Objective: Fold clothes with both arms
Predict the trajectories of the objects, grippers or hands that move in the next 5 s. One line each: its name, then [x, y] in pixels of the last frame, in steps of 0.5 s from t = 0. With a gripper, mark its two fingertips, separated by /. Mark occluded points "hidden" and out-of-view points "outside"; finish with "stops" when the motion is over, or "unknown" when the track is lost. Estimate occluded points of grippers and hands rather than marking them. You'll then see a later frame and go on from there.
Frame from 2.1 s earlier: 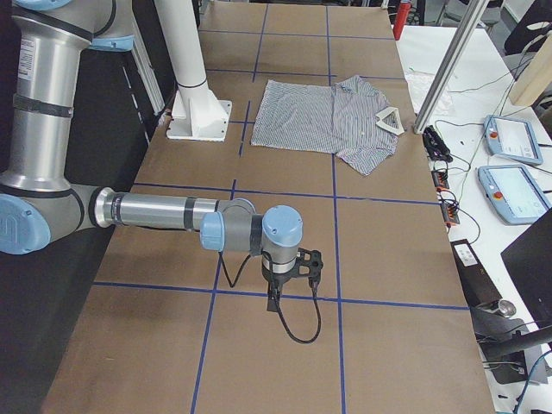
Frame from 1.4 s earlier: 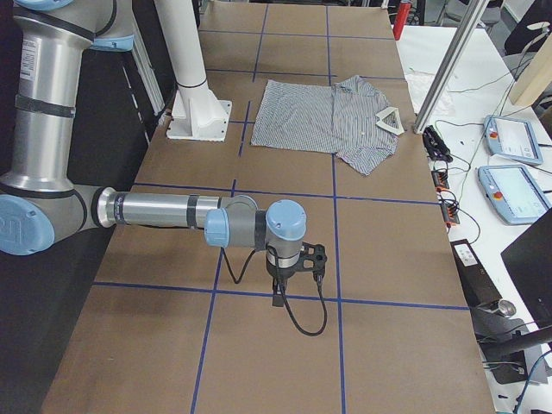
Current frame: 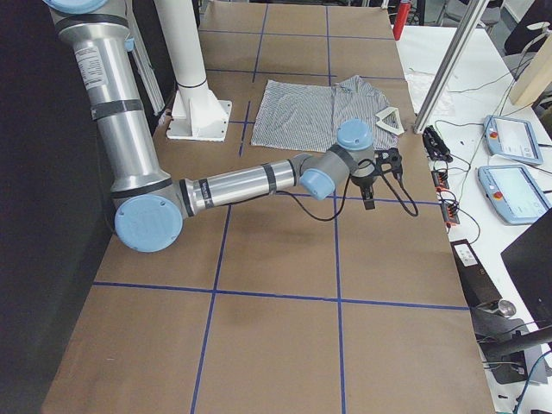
robot's right gripper: [366, 182]/[371, 206] [369, 152]/[368, 169] [367, 157]/[365, 169] [366, 166]/[365, 177] [366, 168]/[365, 178] [366, 169]/[365, 177] [365, 174]/[365, 175] [368, 163]/[368, 163] [365, 137]/[365, 137] [368, 125]/[368, 125] [370, 118]/[368, 121]

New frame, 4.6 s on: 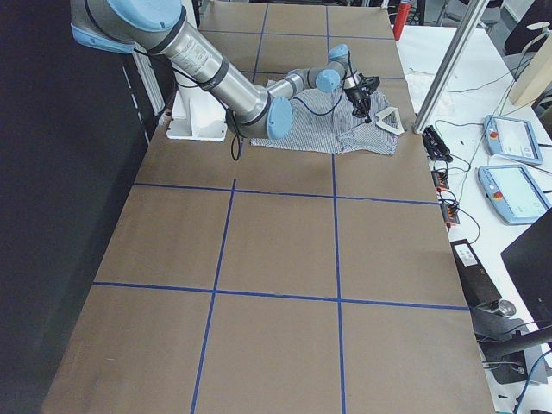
robot's left gripper: outside outside outside [360, 4]/[354, 11] [362, 39]/[360, 47] [357, 65]/[358, 70] [357, 73]/[357, 79] [358, 75]/[358, 81] [358, 76]/[358, 81] [360, 78]/[360, 79] [366, 84]/[366, 84]
robot's right gripper: [369, 123]/[369, 123] [370, 117]/[368, 121] [372, 105]/[368, 117] [378, 117]/[379, 132] [375, 145]/[381, 163] [367, 155]/[374, 174] stops

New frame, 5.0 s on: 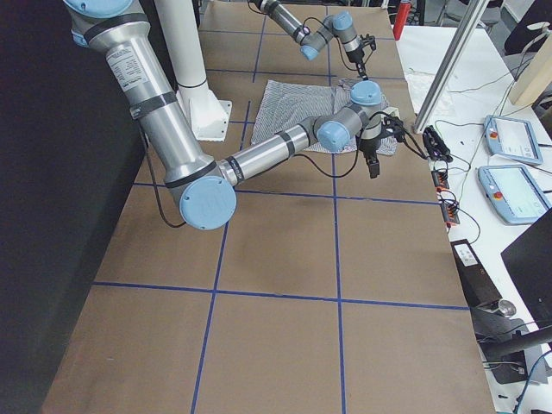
robot's left gripper: [366, 84]/[366, 84] [362, 99]/[362, 99] [360, 96]/[360, 101] [345, 83]/[342, 91] [320, 70]/[315, 76] [294, 67]/[290, 72] [279, 78]/[279, 81] [276, 80]/[276, 83] stops
robot's right gripper: [367, 158]/[373, 177] [367, 158]/[373, 177] [367, 152]/[372, 171] [341, 120]/[339, 139] [288, 106]/[279, 122] [260, 107]/[250, 122] stops

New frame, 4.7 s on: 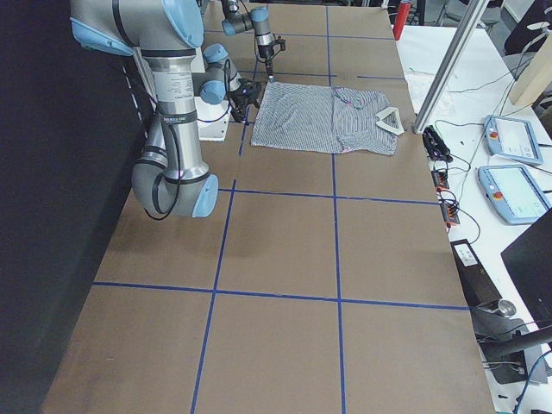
striped polo shirt: [328, 119] [328, 119] [328, 119] [328, 119] [328, 119] [328, 119] [328, 119] [328, 119] [324, 118] [309, 113] [294, 109]
robot's left gripper: [273, 83]/[273, 85] [272, 83]/[272, 85] [272, 84]/[272, 84] [272, 84]/[272, 84] [272, 84]/[272, 84] [272, 84]/[272, 84] [271, 84]/[271, 84] [271, 84]/[271, 85] [271, 84]/[271, 84] [264, 72]/[264, 72] [247, 43]/[247, 43]
robot's right gripper: [258, 109]/[248, 125] [258, 109]/[248, 125] [258, 112]/[248, 127] [254, 128]/[247, 138] [254, 136]/[248, 144] [257, 136]/[250, 145] [258, 136]/[252, 145] [258, 139]/[253, 146] [256, 141]/[256, 141] [253, 132]/[252, 132] [236, 115]/[236, 115]

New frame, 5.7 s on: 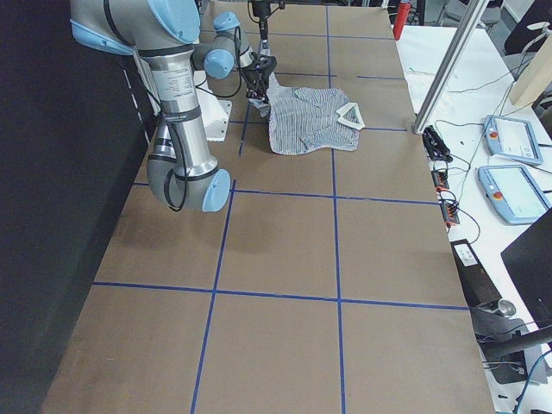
striped polo shirt: [304, 116] [310, 117] [315, 118] [319, 119] stops
robot's left gripper: [265, 51]/[265, 51] [297, 57]/[297, 57] [324, 62]/[324, 62] [339, 76]/[339, 76] [340, 77]/[340, 77] [340, 78]/[340, 78] [339, 79]/[339, 79] [338, 73]/[336, 80] [319, 68]/[315, 76] [297, 78]/[295, 85] [290, 85]/[290, 89]
robot's right gripper: [266, 103]/[266, 104] [301, 113]/[300, 114] [329, 127]/[329, 128] [341, 138]/[341, 138] [344, 142]/[344, 142] [345, 144]/[345, 144] [347, 146]/[347, 147] [351, 139]/[347, 149] [351, 139]/[348, 156] stops

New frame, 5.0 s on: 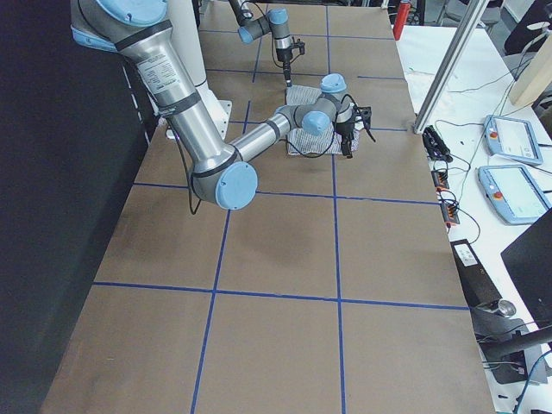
striped polo shirt: [322, 120] [322, 120] [322, 120] [322, 120] [324, 117] [333, 107] [342, 98] [347, 93] stops
robot's left gripper: [290, 85]/[290, 89] [290, 86]/[290, 90] [290, 87]/[290, 91] [290, 89]/[290, 90] [292, 87]/[292, 87] [325, 71]/[325, 71] [368, 69]/[368, 69] [376, 61]/[376, 64] [375, 49]/[371, 61] stops
robot's right gripper: [351, 141]/[350, 158] [351, 142]/[350, 158] [351, 142]/[350, 159] [351, 143]/[350, 159] [351, 143]/[350, 159] [351, 143]/[350, 159] [352, 142]/[350, 159] [354, 135]/[351, 152] [360, 115]/[353, 129] [355, 110]/[348, 122] [351, 112]/[343, 123]

